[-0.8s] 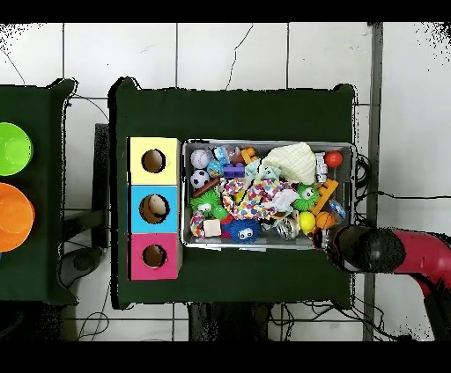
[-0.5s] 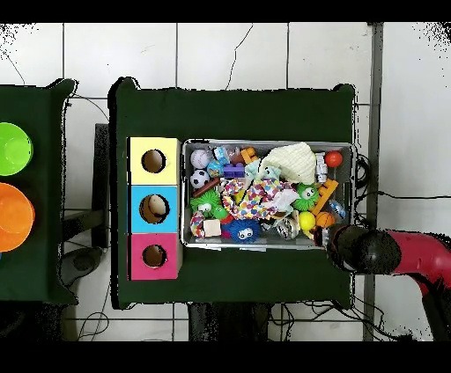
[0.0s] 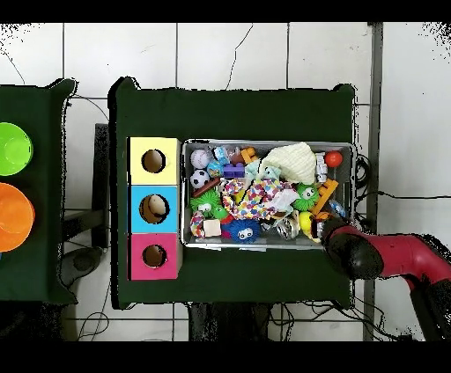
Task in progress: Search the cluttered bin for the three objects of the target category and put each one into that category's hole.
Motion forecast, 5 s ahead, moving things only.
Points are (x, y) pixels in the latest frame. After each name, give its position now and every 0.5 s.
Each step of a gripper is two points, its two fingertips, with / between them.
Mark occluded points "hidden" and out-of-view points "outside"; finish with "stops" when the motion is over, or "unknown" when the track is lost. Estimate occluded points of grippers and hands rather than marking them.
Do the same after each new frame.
robot gripper: (314, 220)/(314, 238) (300, 225)/(302, 241) (300, 225)/(301, 241) (299, 225)/(301, 240) (302, 229)/(303, 243) (307, 229)/(308, 242) (316, 228)/(317, 241) (325, 227)/(326, 241) (325, 230)/(325, 241) (323, 232)/(324, 244) (312, 229)/(312, 241)

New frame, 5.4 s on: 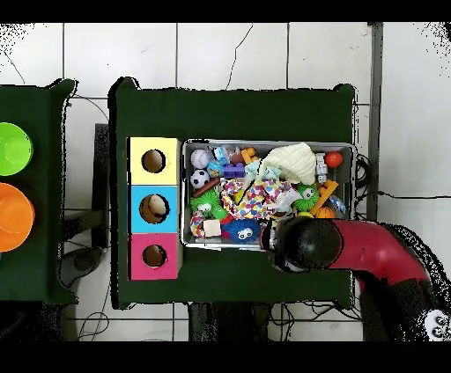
yellow plush chick toy: hidden hidden hidden (154, 277) (145, 275) (151, 260) hidden hidden hidden hidden (153, 256)
robot gripper: (273, 231)/(274, 243) (207, 248)/(209, 261) (175, 263)/(177, 276) (150, 273)/(153, 285) (141, 270)/(144, 282) (147, 255)/(150, 268) (148, 251)/(150, 264) (149, 249)/(151, 267) (150, 249)/(151, 271) (164, 246)/(165, 268) (206, 229)/(206, 251)

